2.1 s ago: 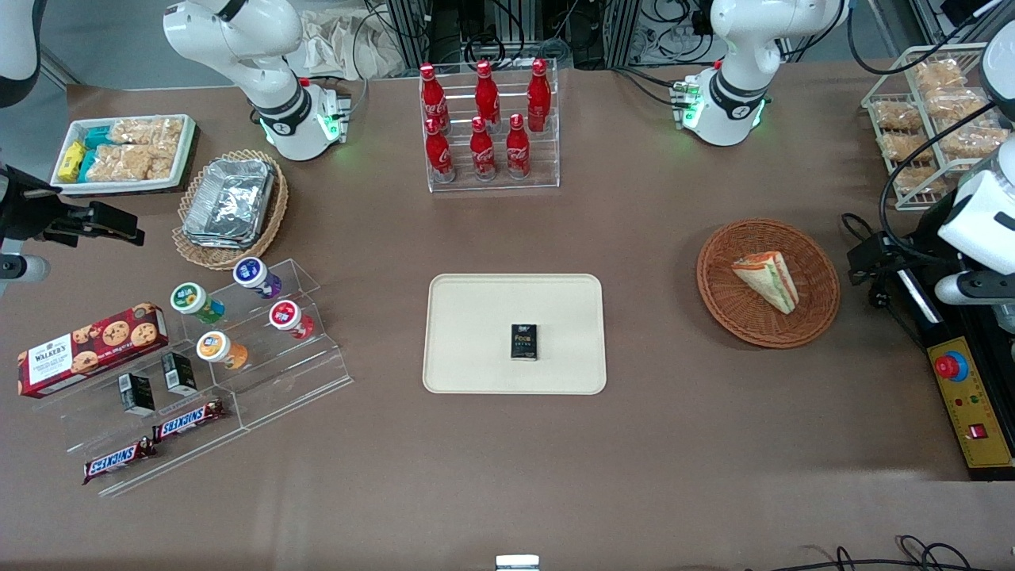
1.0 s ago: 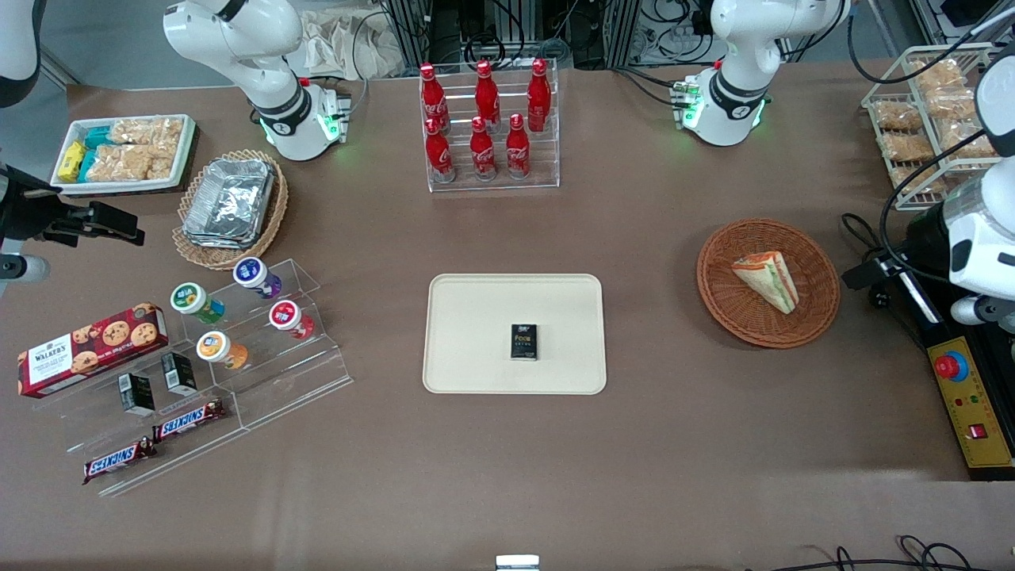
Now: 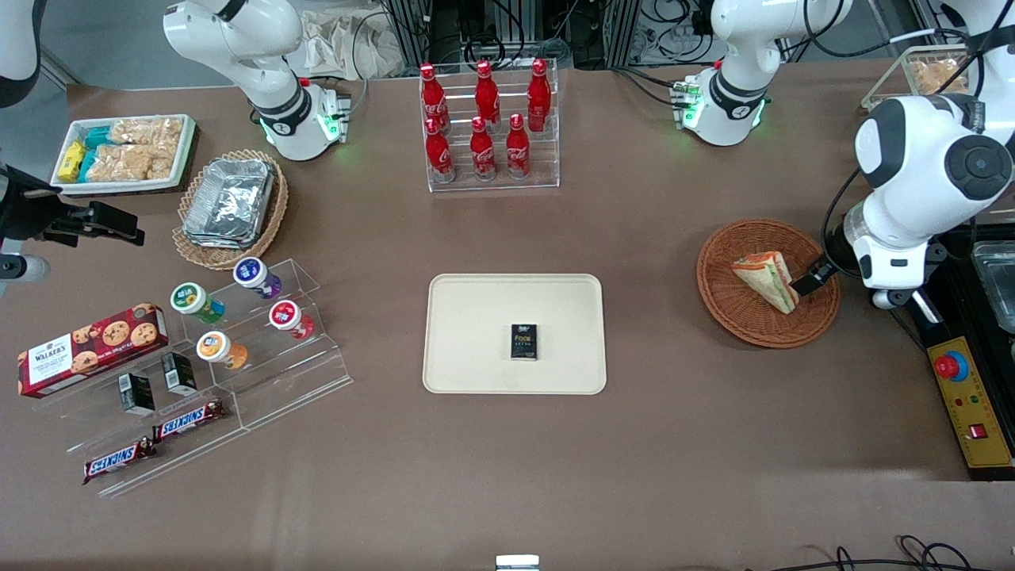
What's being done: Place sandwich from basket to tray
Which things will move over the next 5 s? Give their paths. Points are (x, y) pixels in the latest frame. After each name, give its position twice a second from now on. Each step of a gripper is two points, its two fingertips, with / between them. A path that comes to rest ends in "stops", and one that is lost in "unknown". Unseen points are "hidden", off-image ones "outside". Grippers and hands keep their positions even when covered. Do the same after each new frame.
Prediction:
triangular sandwich: (768, 279) (768, 279) (768, 279) (768, 279) (768, 279) (768, 279) (768, 279) (768, 279) (749, 284) (730, 287) (695, 298)
gripper: (796, 288)/(826, 256) (790, 289)/(816, 257) (778, 289)/(802, 259) (771, 288)/(795, 260) (775, 290)/(799, 263) (771, 288)/(794, 261) (760, 287)/(781, 260) (761, 283)/(771, 270) (743, 281)/(750, 275) (730, 278)/(738, 275) (698, 278)/(708, 276)

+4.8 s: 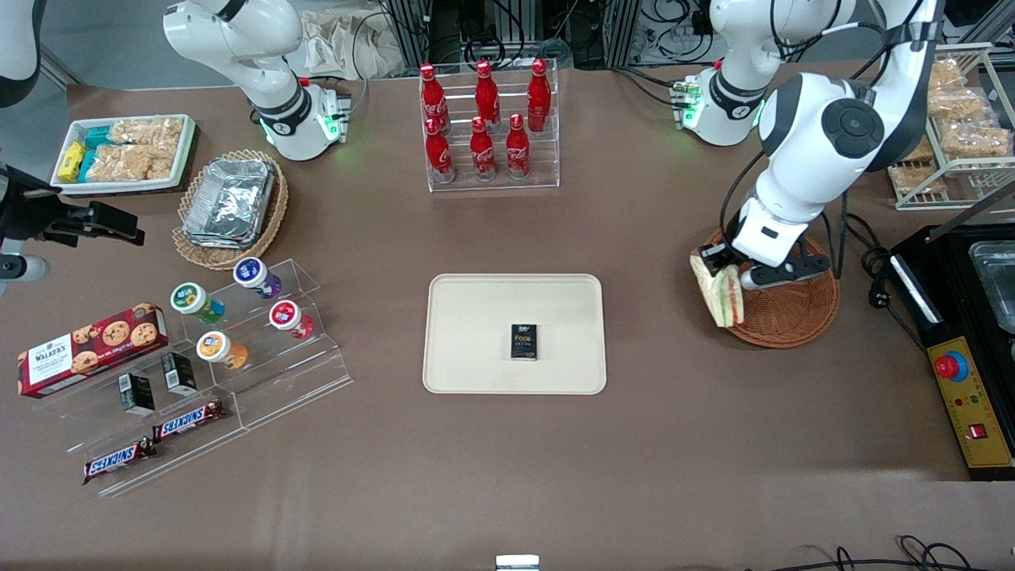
triangular sandwich: (718, 290) (656, 310) (604, 332) (582, 343) stops
gripper: (712, 275)/(721, 273) (654, 289)/(664, 288) (589, 313)/(598, 312) (565, 328)/(574, 328) (571, 331)/(581, 331) (577, 336)/(615, 334) (599, 332)/(647, 328) (702, 335)/(758, 330) (757, 302)/(820, 296) (843, 252)/(911, 250) (856, 251)/(925, 248)

